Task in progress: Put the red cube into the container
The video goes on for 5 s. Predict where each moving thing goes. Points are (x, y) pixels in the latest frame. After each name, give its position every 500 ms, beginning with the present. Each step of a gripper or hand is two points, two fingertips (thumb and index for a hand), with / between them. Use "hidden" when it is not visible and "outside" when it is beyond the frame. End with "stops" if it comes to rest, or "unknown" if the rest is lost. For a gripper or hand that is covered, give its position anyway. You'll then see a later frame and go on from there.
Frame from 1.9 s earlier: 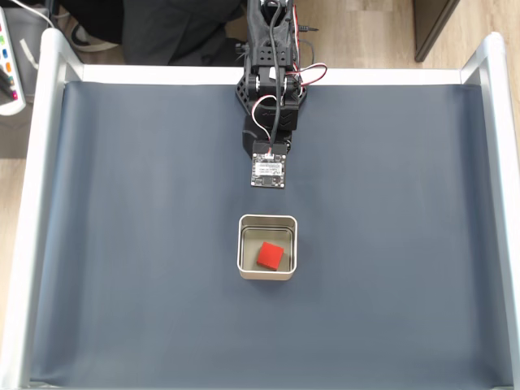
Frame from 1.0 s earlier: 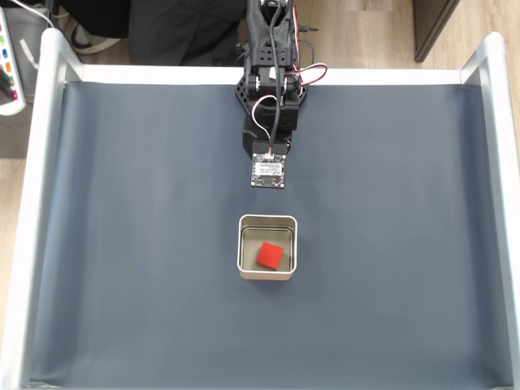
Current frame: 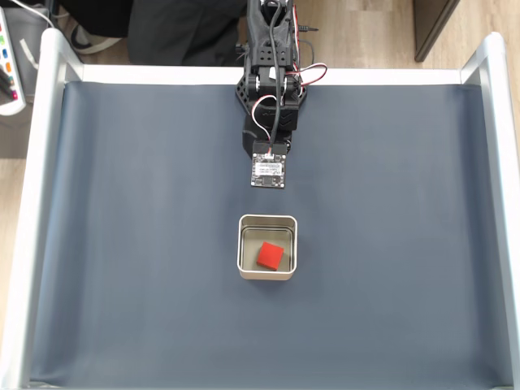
red cube: (271, 256) (271, 256) (271, 256) (271, 257) (276, 261) (272, 235) (269, 230) stops
square metal container: (267, 247) (267, 247) (267, 247) (267, 248) (265, 255) (271, 306) (273, 318) stops
hand on the left: outside outside outside (204, 179)/(198, 232) (251, 215)/(239, 285) (264, 271)/(259, 350) outside outside outside outside outside
hand on the right: outside outside outside (274, 233)/(270, 254) (275, 241)/(273, 277) (267, 220)/(265, 252) (400, 123)/(418, 149) outside outside outside outside
gripper: (261, 168)/(261, 168) (261, 168)/(261, 168) (261, 168)/(261, 168) (261, 168)/(261, 168) (261, 168)/(261, 168) (261, 168)/(261, 168) (261, 168)/(261, 168) (261, 168)/(261, 168) (261, 168)/(261, 168) (263, 182)/(263, 182) (262, 192)/(271, 192)

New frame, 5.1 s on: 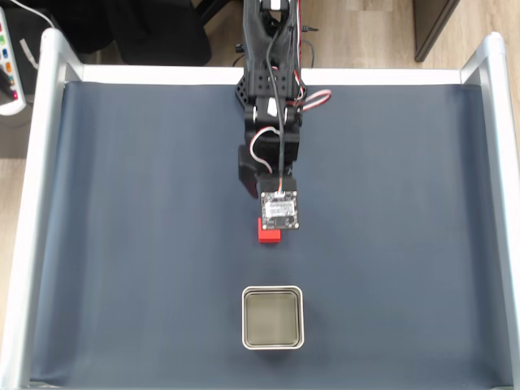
red cube: (269, 230) hidden hidden hidden (269, 234) hidden hidden hidden hidden (281, 323) (281, 323)
gripper: (260, 198)/(278, 198) (250, 224)/(289, 226) (250, 235)/(288, 238) (259, 237)/(285, 237) (259, 235)/(274, 235) (258, 277)/(275, 278) (262, 311)/(278, 312) (264, 316)/(281, 317) (263, 314)/(288, 316) (264, 310)/(267, 310) (252, 242)/(252, 242)

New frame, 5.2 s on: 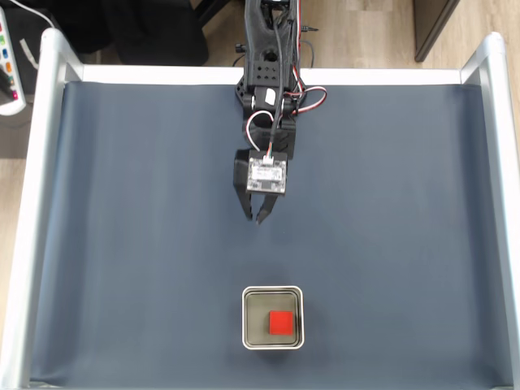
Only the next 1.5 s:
gripper: (254, 224)/(254, 224) (256, 203)/(256, 203) (257, 171)/(257, 171) (259, 168)/(259, 168)

